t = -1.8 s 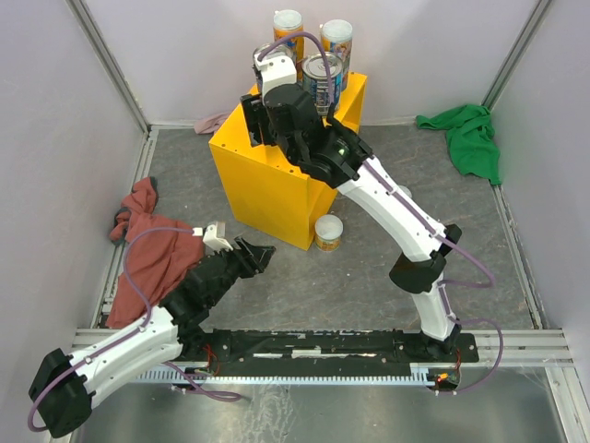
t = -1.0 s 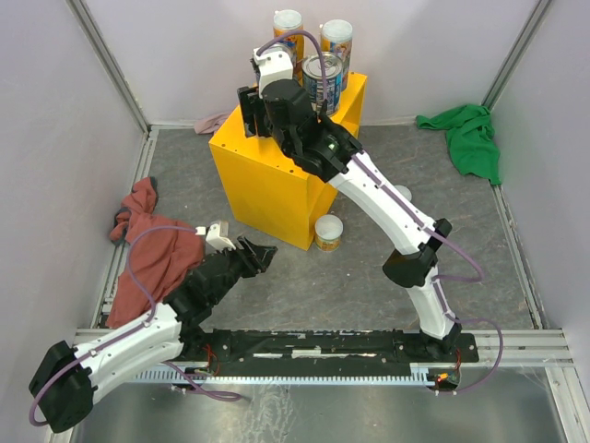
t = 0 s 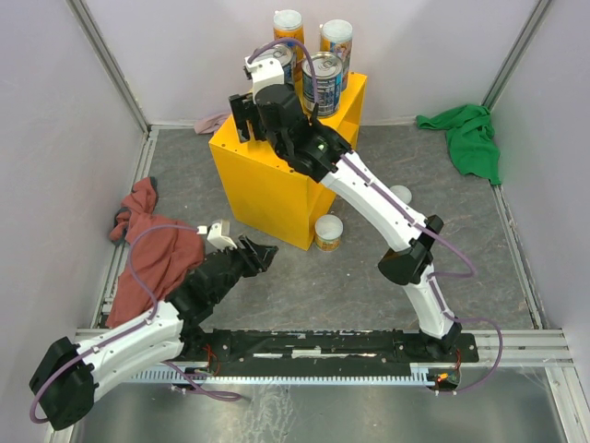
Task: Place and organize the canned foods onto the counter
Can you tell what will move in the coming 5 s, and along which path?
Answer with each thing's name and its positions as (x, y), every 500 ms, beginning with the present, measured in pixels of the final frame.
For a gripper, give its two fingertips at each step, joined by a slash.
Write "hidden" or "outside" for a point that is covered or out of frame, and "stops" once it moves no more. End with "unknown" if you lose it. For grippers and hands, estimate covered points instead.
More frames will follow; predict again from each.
robot's right gripper: (242, 118)/(276, 107) (243, 113)/(279, 102) (240, 131)/(278, 116) (301, 164)/(342, 151) (354, 204)/(394, 201) (377, 224)/(412, 230) (381, 230)/(414, 239) (381, 226)/(411, 235) (379, 218)/(407, 227) (383, 201)/(411, 212) (384, 192)/(411, 203)

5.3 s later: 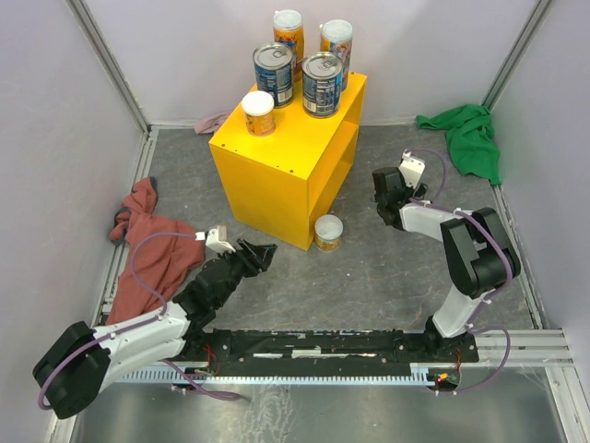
small pale green can: hidden hidden hidden hidden (347, 237) (310, 239) (275, 224) (273, 179) (286, 144) hidden hidden
robot's right gripper: (386, 193)/(411, 204) (388, 203)/(410, 211) (372, 223)/(396, 226) (359, 242)/(385, 240) (331, 238)/(359, 229) (296, 241)/(324, 227) (257, 224)/(287, 205) (254, 175)/(286, 160) (272, 143)/(304, 132) (282, 124)/(312, 117) (290, 114)/(320, 109)

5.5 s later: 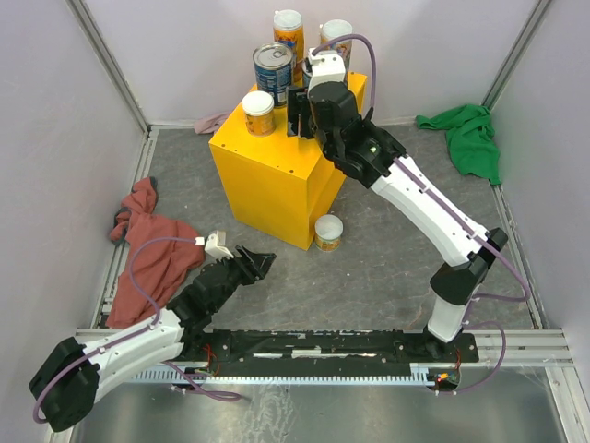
robot's right gripper: (290, 113)/(320, 109) (285, 119)/(315, 114) (286, 120)/(316, 115) (286, 120)/(317, 115) (284, 135)/(320, 127) (289, 141)/(327, 131) (311, 179)/(349, 168) (336, 224)/(371, 217) (333, 246)/(364, 239) (320, 252)/(350, 244) (316, 248)/(346, 240)

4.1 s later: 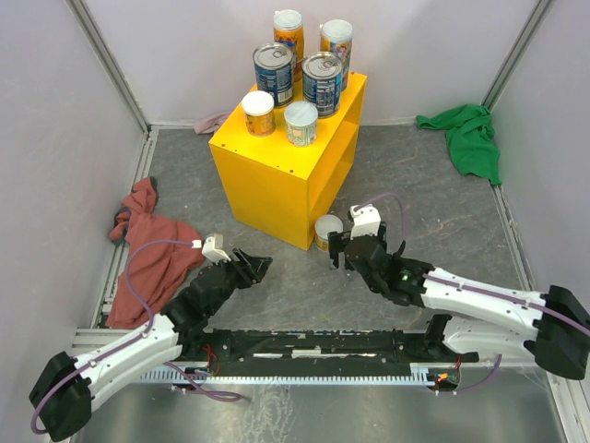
short yellow can with grey lid: (328, 233) (328, 233) (328, 233) (328, 233) (328, 233) (329, 233) (333, 235) (343, 243) (345, 252) (340, 261) (335, 264)
robot's right gripper: (331, 247)/(362, 240) (319, 252)/(349, 244) (316, 247)/(345, 240) (313, 239)/(343, 232) (314, 236)/(343, 230) (315, 235)/(341, 230) (318, 236)/(342, 230) (333, 247)/(357, 242) (336, 261)/(359, 254) (333, 266)/(355, 256) (328, 266)/(349, 256)

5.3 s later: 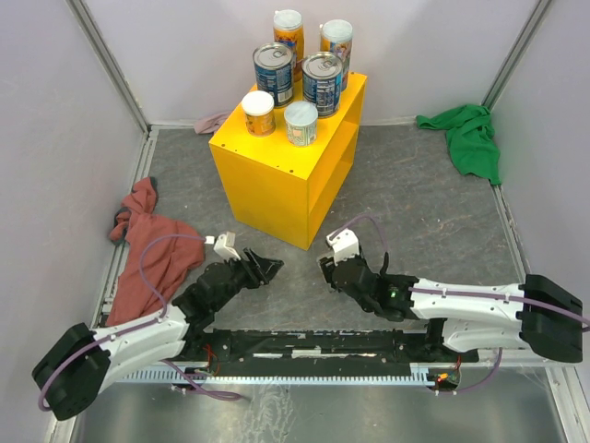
short yellow can with grey lid: (333, 266) (327, 271) (324, 274) (323, 275) (325, 276) (325, 275) (320, 270) stops
robot's left gripper: (269, 263)/(281, 261) (285, 266)/(296, 266) stops
robot's right gripper: (325, 269)/(344, 259) (319, 258)/(321, 257) (311, 271)/(337, 259) (312, 273)/(337, 262) (308, 267)/(331, 257) (313, 270)/(335, 259) (309, 268)/(330, 256) (308, 276)/(329, 263) (309, 283)/(332, 268) stops

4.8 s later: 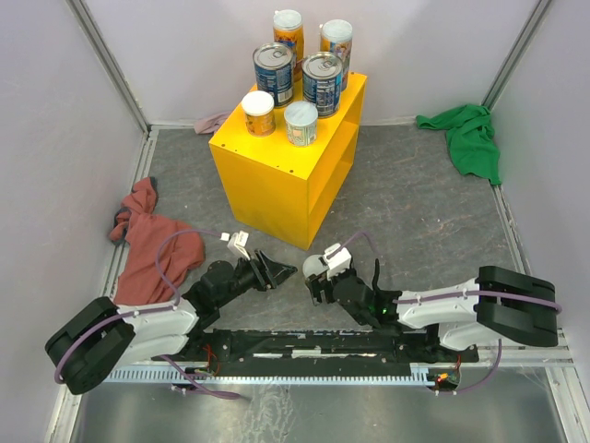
short yellow can with grey lid: (317, 272) (314, 271) (314, 272) (317, 276) (307, 272) (292, 256) (267, 230) (264, 193) (261, 162) (261, 134) hidden
robot's left gripper: (285, 268)/(295, 268) (285, 268)/(295, 268) (282, 269)/(292, 268) (276, 264)/(286, 262) stops
robot's right gripper: (307, 281)/(329, 267) (302, 279)/(326, 264) (302, 278)/(324, 264) (307, 284)/(328, 268) (298, 281)/(320, 262) (283, 269)/(307, 246) (258, 244)/(284, 219) (254, 204)/(283, 181) (250, 172)/(280, 151) (249, 141)/(281, 124) (252, 132)/(282, 118)

